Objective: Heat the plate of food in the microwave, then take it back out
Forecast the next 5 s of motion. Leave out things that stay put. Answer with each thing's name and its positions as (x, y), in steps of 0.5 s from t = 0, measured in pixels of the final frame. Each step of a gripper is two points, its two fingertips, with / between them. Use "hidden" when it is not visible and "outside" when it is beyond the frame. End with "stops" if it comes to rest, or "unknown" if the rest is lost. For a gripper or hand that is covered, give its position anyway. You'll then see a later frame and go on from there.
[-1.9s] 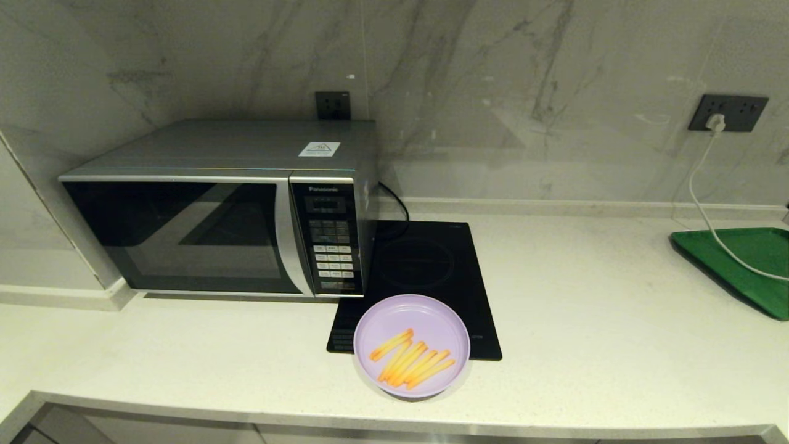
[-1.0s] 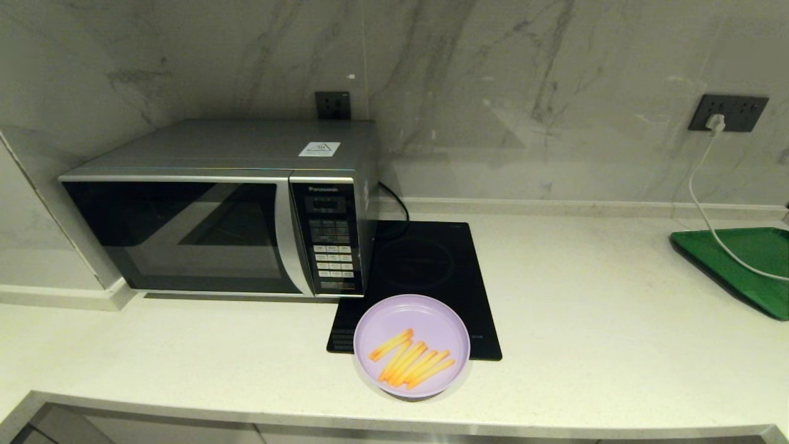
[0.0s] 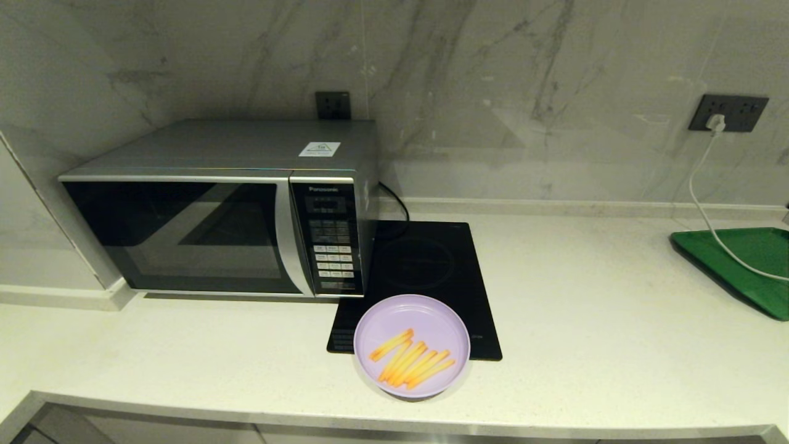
robot's left gripper: (60, 436)/outside (168, 247)/(169, 234) (154, 191)/(128, 163) (206, 226)/(185, 225) (243, 243)/(229, 253) (264, 239)/(253, 257) (283, 244)/(272, 265) (295, 246)/(284, 269) (301, 248)/(290, 270) (302, 249)/(290, 269) (294, 266)/(281, 281)

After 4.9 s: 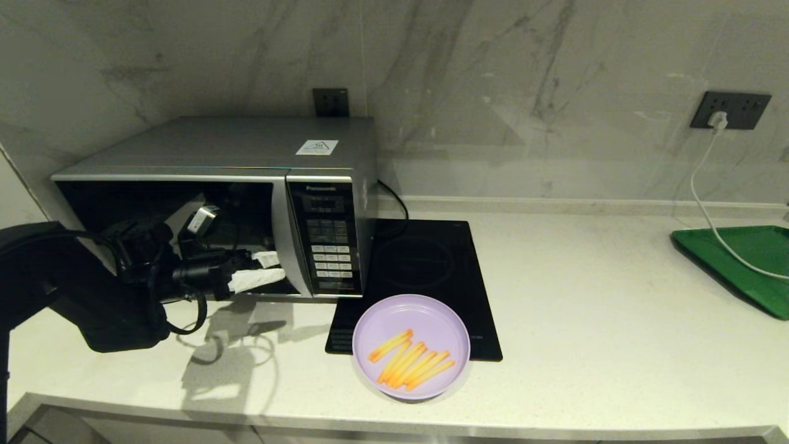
robot's left gripper: (299, 256)/(287, 273) (286, 274)/(273, 287) (255, 275)/(243, 286) (208, 279)/(198, 293) (174, 218)/(149, 217) (95, 103)/(52, 76) outside outside outside outside outside

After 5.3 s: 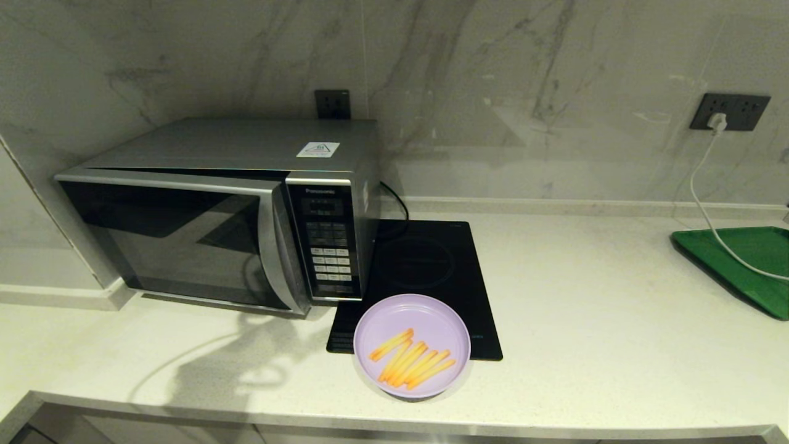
robot's left gripper: outside (120, 80)/outside (136, 207)/(102, 126) (25, 272)/(96, 227) (86, 129)/(166, 139) (143, 119)/(203, 127) (179, 104)/(182, 104) (202, 108)/(204, 108) (237, 123)/(238, 123) (248, 151)/(250, 151) (241, 166)/(243, 166)

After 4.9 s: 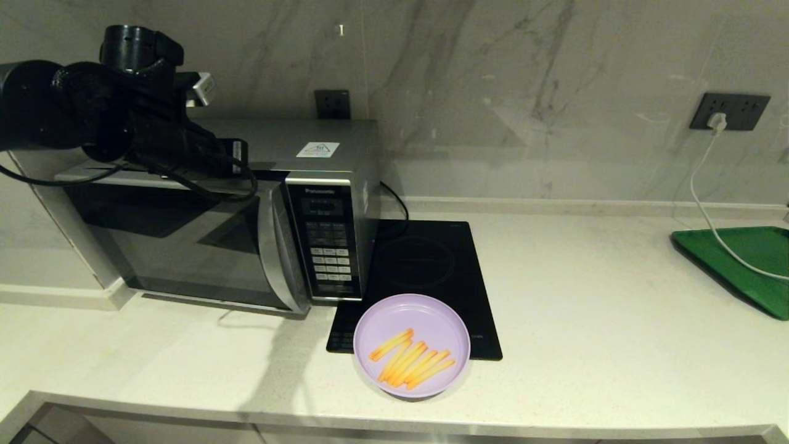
microwave door: (190, 243) (179, 261) (133, 307) (75, 323) (64, 319) (61, 316) (57, 309) (53, 297) stops
robot's left gripper: (242, 163)/(243, 163) (230, 190)/(232, 190) (142, 198)/(144, 198) (158, 193)/(160, 193) (254, 272)/(256, 272) (254, 305)/(256, 305) (83, 266)/(85, 265) outside (152, 283)/(154, 282) (295, 324)/(297, 324) (321, 337)/(360, 329)

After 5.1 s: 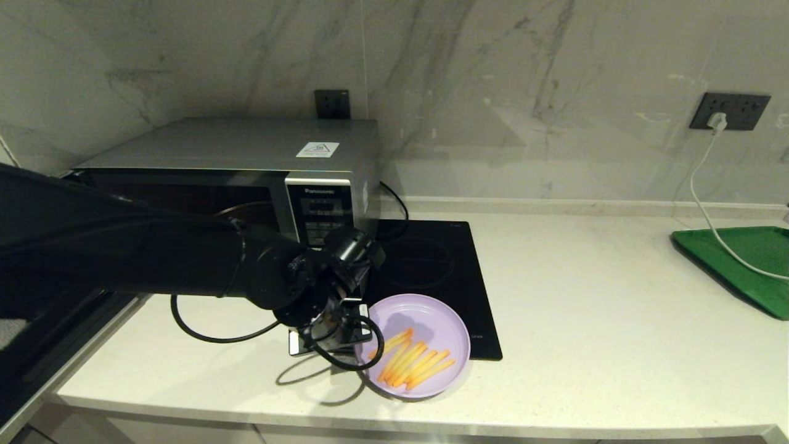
purple plate of fries: (412, 347) (412, 347) (412, 347) (408, 343) (399, 336) (408, 344) (424, 352) (392, 357) (359, 363) (324, 356) (281, 325)
robot's left gripper: (323, 337)/(364, 329) (328, 339)/(379, 327) (322, 343)/(377, 330) (317, 352)/(373, 339) (332, 351)/(360, 345) (358, 343)/(361, 342) (367, 340)/(370, 340) (352, 341)/(354, 340) (317, 347)/(319, 346) (239, 368)/(241, 366) (156, 345)/(158, 343)

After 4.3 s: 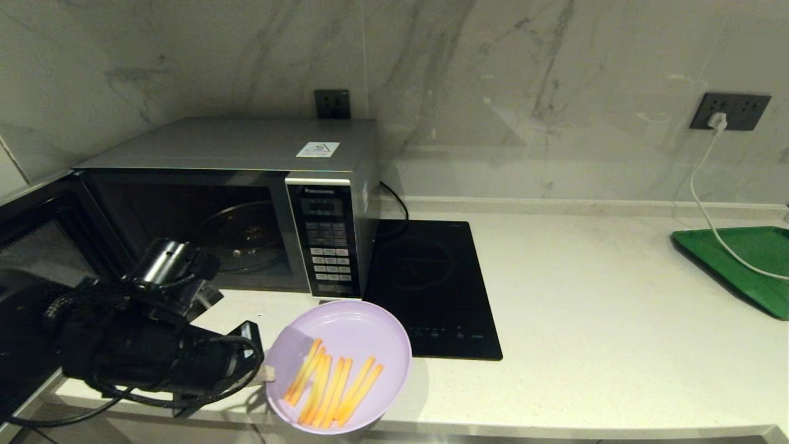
purple plate of fries: (338, 366) (296, 335) (253, 304) (218, 273) (211, 256) (212, 245) (224, 237) (233, 236) stops
robot's left gripper: (268, 368)/(270, 367) (180, 357)/(182, 355) (147, 326)/(149, 324) (171, 297)/(173, 295) (171, 278)/(172, 276) (175, 266)/(176, 264) (190, 255)/(190, 253) (205, 254)/(206, 252) (207, 255)/(208, 253) (205, 254)/(206, 252) (202, 261)/(209, 247)

